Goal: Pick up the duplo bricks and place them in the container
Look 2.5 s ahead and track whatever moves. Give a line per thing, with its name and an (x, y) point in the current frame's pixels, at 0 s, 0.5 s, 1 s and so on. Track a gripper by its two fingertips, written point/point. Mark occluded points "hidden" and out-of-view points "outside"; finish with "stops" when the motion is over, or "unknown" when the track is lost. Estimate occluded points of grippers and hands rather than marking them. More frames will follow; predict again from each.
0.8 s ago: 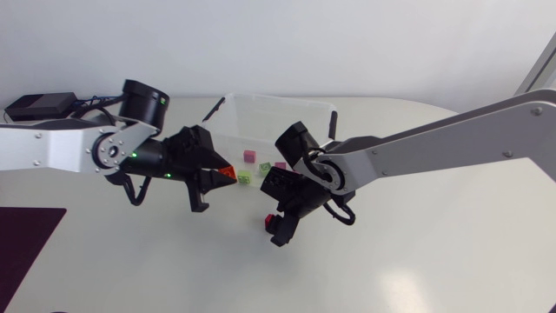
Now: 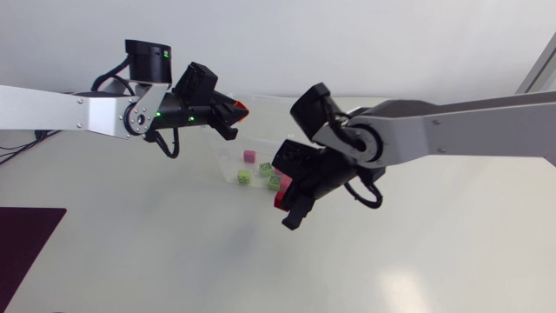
orange duplo brick: (240, 111) (237, 148) (236, 163) stops
red duplo brick: (282, 201) (283, 137) (273, 136) (263, 160) stops
robot's left gripper: (241, 109)/(249, 116) (214, 90)/(239, 107) (146, 85)/(183, 108) (73, 119)/(124, 142) (51, 160)/(108, 180) (63, 181)/(115, 190)
robot's right gripper: (284, 209)/(288, 202) (286, 115)/(293, 109) (272, 128)/(285, 118) (319, 114)/(350, 92) (461, 157)/(518, 140) (444, 185)/(495, 180)

